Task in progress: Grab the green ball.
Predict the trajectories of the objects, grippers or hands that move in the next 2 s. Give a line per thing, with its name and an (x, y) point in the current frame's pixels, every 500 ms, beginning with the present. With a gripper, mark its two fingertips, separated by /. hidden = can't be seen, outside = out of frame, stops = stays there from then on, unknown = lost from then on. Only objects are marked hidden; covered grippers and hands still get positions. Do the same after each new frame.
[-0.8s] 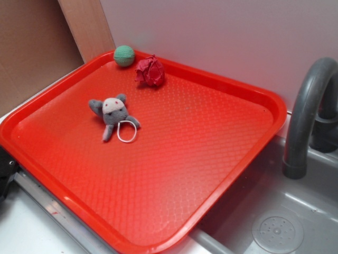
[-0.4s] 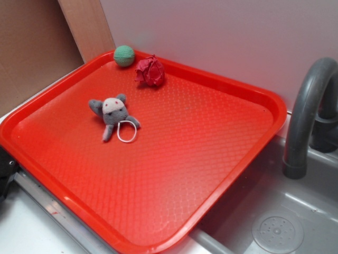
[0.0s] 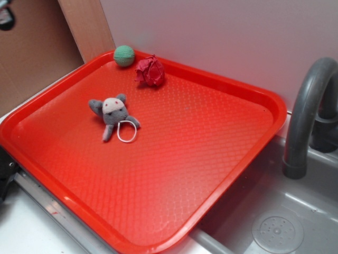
robot's right gripper: outside/(10, 29) (60, 36)/(75, 44) (102, 51)/(120, 60) (116, 64)/(134, 74) (114, 50)/(126, 58)

